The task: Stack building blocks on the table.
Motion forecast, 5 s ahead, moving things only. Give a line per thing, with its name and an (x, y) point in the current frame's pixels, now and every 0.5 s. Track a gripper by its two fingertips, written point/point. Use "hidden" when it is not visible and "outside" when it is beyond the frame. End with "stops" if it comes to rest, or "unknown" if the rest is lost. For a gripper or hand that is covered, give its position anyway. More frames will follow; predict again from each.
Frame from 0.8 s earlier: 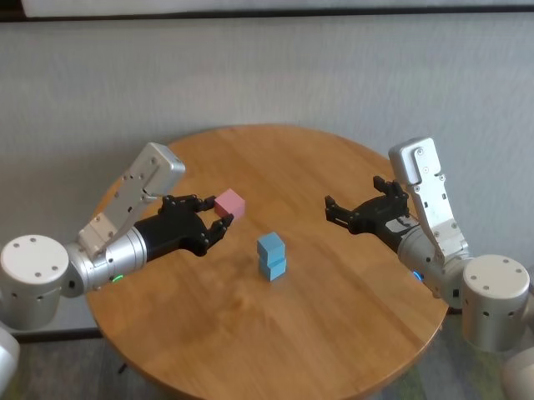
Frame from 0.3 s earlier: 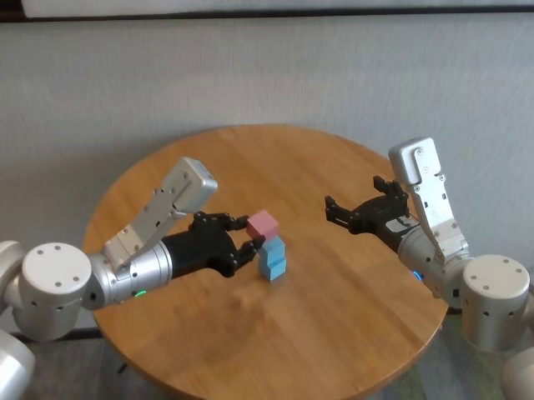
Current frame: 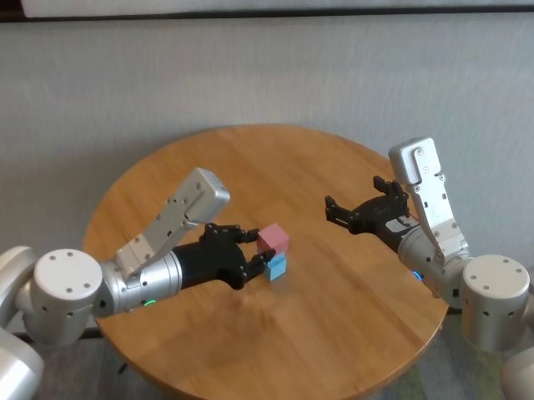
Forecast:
pink cube: (273, 240) (280, 241) (276, 233) (273, 220) (272, 221) (273, 229) (277, 232) (279, 233) (280, 234) (278, 235) (277, 236)
robot's left gripper: (256, 230)/(269, 245) (264, 233)/(275, 248) (261, 222)/(273, 236) (257, 212)/(269, 225) (256, 217)/(268, 230) (257, 223)/(269, 235) (261, 226)/(273, 239) (264, 228)/(276, 240) (265, 229)/(277, 241) stops

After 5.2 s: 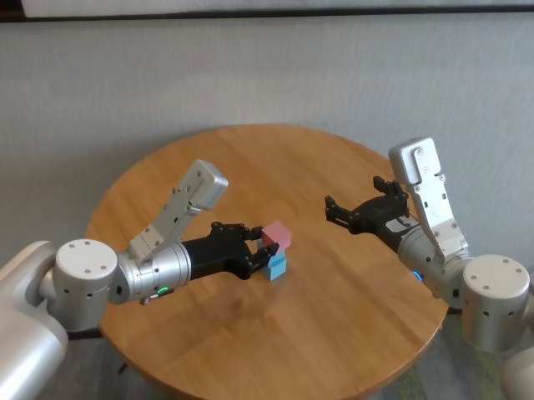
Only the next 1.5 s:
robot's left gripper: (262, 232)/(274, 244) (261, 232)/(273, 244) (258, 228)/(274, 244) (249, 208)/(276, 234)

